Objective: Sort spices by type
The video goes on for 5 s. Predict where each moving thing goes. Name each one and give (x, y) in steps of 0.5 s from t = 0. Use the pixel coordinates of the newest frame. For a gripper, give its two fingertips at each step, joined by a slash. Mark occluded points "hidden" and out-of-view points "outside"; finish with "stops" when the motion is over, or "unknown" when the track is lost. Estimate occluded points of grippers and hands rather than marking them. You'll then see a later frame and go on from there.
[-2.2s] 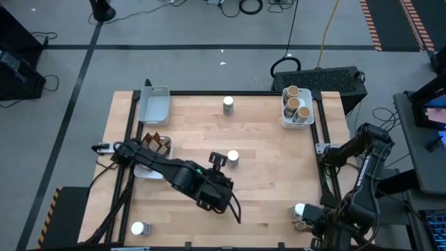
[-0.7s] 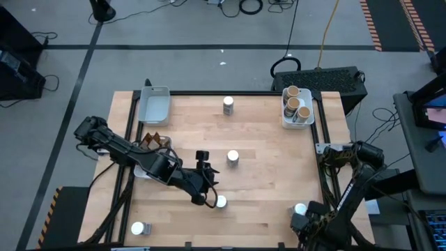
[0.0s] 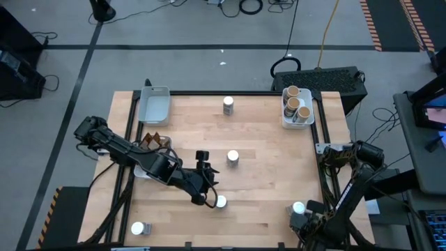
robot's left gripper: (220, 172)/(219, 181) (220, 172)/(219, 181) (220, 172)/(219, 182) (219, 175)/(218, 185) (219, 175)/(218, 185) (219, 175)/(218, 185) (220, 175)/(218, 185) (220, 180)/(218, 189) (236, 172)/(235, 181) (251, 174)/(248, 182) (252, 174)/(250, 182)
robot's right gripper: (302, 228)/(304, 222) (305, 235)/(305, 233) (282, 232)/(281, 231) (250, 189)/(250, 188) (248, 181)/(248, 178) (249, 182)/(249, 176) (256, 186)/(255, 175) (268, 178)/(269, 166) (277, 186)/(277, 175) (277, 193)/(275, 181) (278, 196)/(276, 183)

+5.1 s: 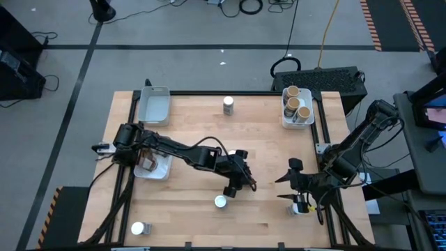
brown spice packet: hidden hidden (247, 181) (247, 180) (247, 179) (230, 165) (199, 147) (168, 149) (162, 154) (160, 159) (159, 161)
robot's left gripper: (252, 173)/(249, 182) (249, 172)/(247, 180) (248, 172)/(246, 180) (248, 175)/(246, 182) (247, 178)/(247, 178) (242, 170)/(242, 171) (192, 146)/(192, 146) (167, 153)/(167, 153) (158, 157)/(159, 157) (158, 157)/(158, 158) (159, 161)/(160, 161)
robot's right gripper: (277, 195)/(276, 183) (277, 194)/(276, 182) (277, 193)/(275, 181) (277, 193)/(276, 181) (277, 193)/(276, 181) (277, 193)/(276, 180) (277, 193)/(276, 180) (277, 193)/(276, 180) (274, 189)/(273, 176) (271, 184)/(271, 171) (271, 183)/(270, 171)

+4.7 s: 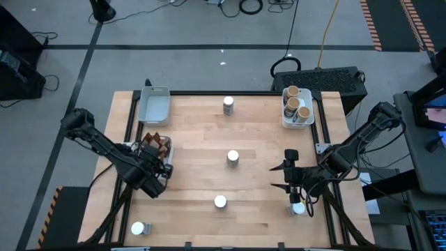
robot's left gripper: (159, 159)/(160, 159) (159, 161)/(160, 161) (158, 161)/(161, 162) (152, 157)/(161, 161) (158, 152)/(167, 158) (182, 161)/(189, 170) (211, 192)/(214, 204) (224, 196)/(224, 209) (228, 200)/(226, 217) (227, 194)/(226, 213) (227, 194)/(226, 212)

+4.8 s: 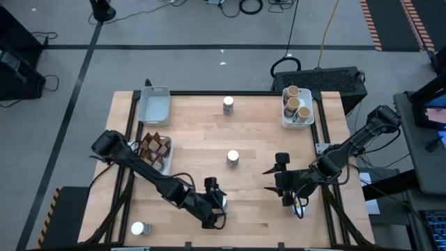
white-capped spice jar: (220, 203) (220, 203) (220, 203) (222, 201) (222, 191) (202, 146) (186, 121) (172, 109) (158, 98) (154, 96) (154, 96)
robot's left gripper: (227, 195)/(226, 213) (227, 194)/(226, 212) (226, 195)/(225, 212) (227, 196)/(227, 207) (231, 186)/(232, 197) (211, 141)/(214, 152) (177, 95)/(184, 102) (163, 79)/(171, 84) (153, 84)/(162, 87) (147, 82)/(156, 81) (147, 84)/(156, 83)
robot's right gripper: (264, 187)/(263, 174) (264, 187)/(263, 174) (264, 186)/(263, 174) (264, 186)/(263, 174) (265, 186)/(263, 174) (265, 186)/(264, 174) (263, 178)/(263, 166) (264, 172)/(263, 161) (265, 168)/(264, 157) stops

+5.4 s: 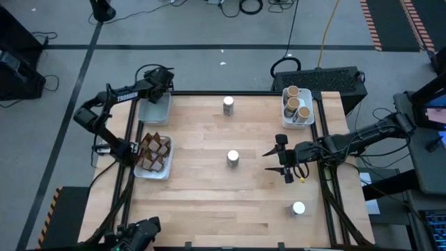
robot's left gripper: (148, 86)/(156, 85) (146, 86)/(157, 85) (146, 82)/(158, 82) (165, 70)/(177, 72) (204, 86)/(211, 93) (217, 91)/(224, 97) (228, 94)/(235, 100) (226, 98)/(233, 105) (227, 99)/(234, 106) (227, 98)/(233, 104) (228, 97)/(234, 102)

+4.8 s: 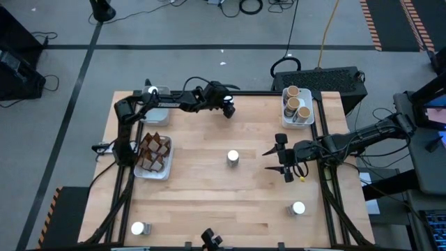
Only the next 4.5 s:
white-capped spice jar: (228, 105) (219, 97) (186, 93) (158, 98) (154, 103) (154, 104) (154, 105) (155, 107) hidden hidden
robot's left gripper: (227, 98)/(233, 103) (221, 89)/(226, 95) (181, 84)/(188, 90) (156, 89)/(164, 93) (152, 95)/(160, 98) (152, 93)/(160, 97) (152, 94)/(160, 98) (152, 93)/(162, 99) (153, 87)/(163, 93) (172, 94)/(181, 101)

